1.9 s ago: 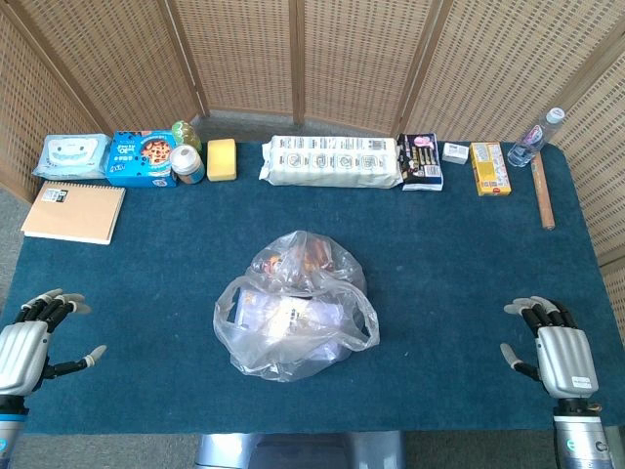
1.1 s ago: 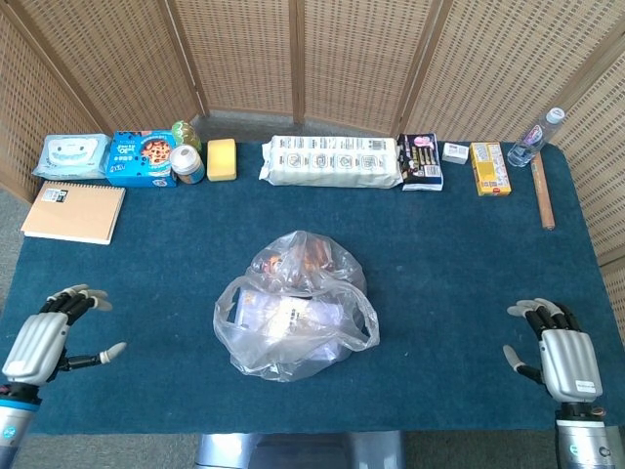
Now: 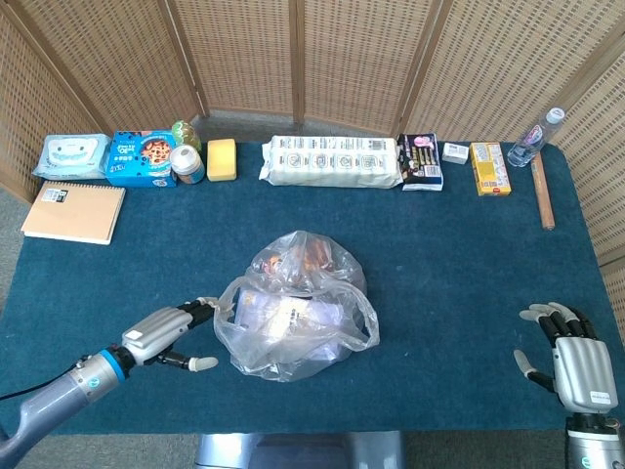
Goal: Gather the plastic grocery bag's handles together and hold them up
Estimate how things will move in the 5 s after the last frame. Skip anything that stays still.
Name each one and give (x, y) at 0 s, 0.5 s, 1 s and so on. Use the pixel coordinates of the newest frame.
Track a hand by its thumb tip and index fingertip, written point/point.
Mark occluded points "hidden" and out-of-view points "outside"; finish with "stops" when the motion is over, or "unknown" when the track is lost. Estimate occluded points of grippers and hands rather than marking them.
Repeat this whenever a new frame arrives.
clear plastic grocery bag: (296, 307) (302, 307) (302, 307) (300, 307) (298, 306) (300, 307) (297, 305) (294, 301) (298, 296) stops
left robot hand: (216, 362)/(230, 316) (249, 345)/(267, 293) (269, 305)/(288, 264) (235, 247)/(287, 255) (217, 235)/(271, 251) (242, 224)/(298, 240) (227, 206)/(282, 227) (226, 188)/(281, 216) (246, 175)/(301, 206) (263, 172)/(317, 204) (282, 167)/(334, 199)
right robot hand: (517, 352)/(520, 314) (522, 354)/(526, 317) (523, 355)/(528, 317) (524, 353)/(529, 315) (522, 352)/(527, 314) (526, 352)/(531, 314) (514, 344)/(519, 306) (489, 330)/(491, 292) (460, 326)/(459, 286) (430, 324)/(427, 282) (400, 322)/(394, 283)

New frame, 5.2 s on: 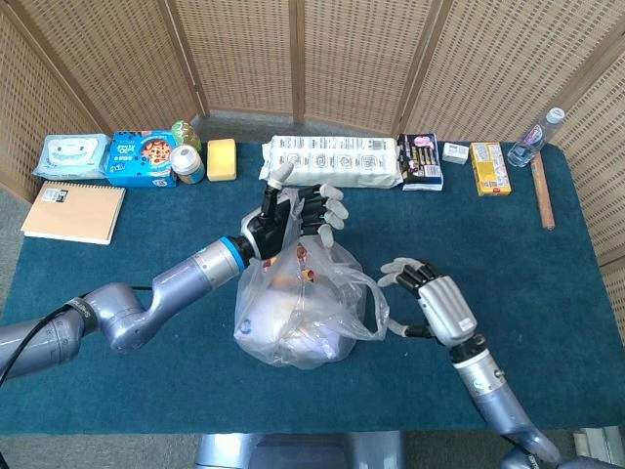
left robot hand: (291, 164)/(342, 196) (287, 167)/(337, 198) (288, 168)/(337, 199) (288, 168)/(338, 199) (285, 167)/(335, 198) (284, 166)/(333, 197) (285, 163)/(333, 193) (283, 159)/(330, 191) stops
right robot hand: (387, 321)/(379, 283) (377, 321)/(369, 277) (372, 307)/(372, 288) (359, 300)/(353, 280) (357, 296)/(349, 283) (365, 290)/(353, 274) (369, 290)/(361, 274) (406, 286)/(400, 255) (382, 309)/(370, 273) (356, 314)/(345, 280) (344, 320)/(334, 289)

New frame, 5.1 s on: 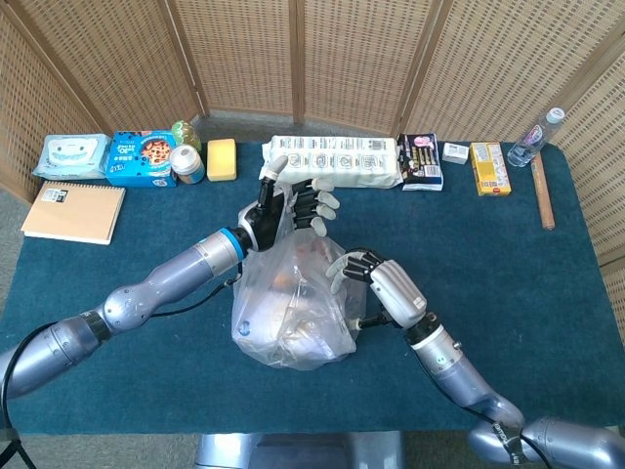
clear plastic grocery bag: (295, 292) (296, 292) (298, 291) (300, 288) (305, 284) (308, 284) (309, 286) (311, 289) (312, 290) stops
left robot hand: (286, 157)/(333, 188) (290, 158)/(336, 189) (285, 159)/(332, 191) (270, 159)/(320, 191) (268, 166)/(320, 198) (273, 178)/(324, 213) (279, 189)/(330, 225) (289, 200)/(343, 236) (299, 205)/(355, 233) (324, 218)/(376, 244) (336, 219)/(389, 250)
right robot hand: (343, 320)/(333, 290) (336, 317)/(318, 277) (337, 301)/(322, 262) (362, 266)/(363, 233) (390, 246)/(396, 214) (398, 239)/(407, 206) (398, 237)/(409, 199) (395, 231)/(406, 189) (393, 233)/(404, 190) (380, 233)/(390, 188) (371, 227)/(380, 182)

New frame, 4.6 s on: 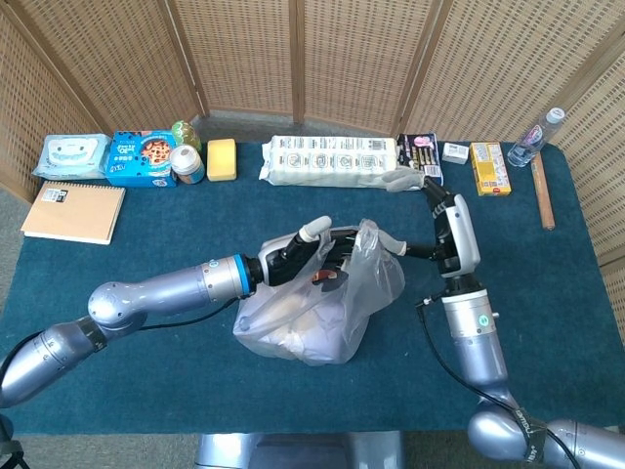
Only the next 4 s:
clear plastic grocery bag: (315, 294) (317, 293) (318, 291) (319, 287) (317, 284) (311, 279) (307, 276) (307, 268) (333, 210)
left robot hand: (329, 221)/(380, 246) (338, 219)/(391, 251) (345, 213)/(400, 253) (334, 195)/(394, 238) (315, 177)/(380, 217) (296, 158)/(362, 199) (286, 150)/(333, 188) (335, 166)/(330, 198) (355, 131)/(335, 159)
right robot hand: (378, 234)/(388, 188) (369, 225)/(378, 181) (364, 216)/(372, 175) (375, 212)/(382, 177) (400, 218)/(411, 181) (435, 216)/(450, 182) (459, 219)/(478, 188) (464, 230)/(481, 200) (464, 248)/(479, 220)

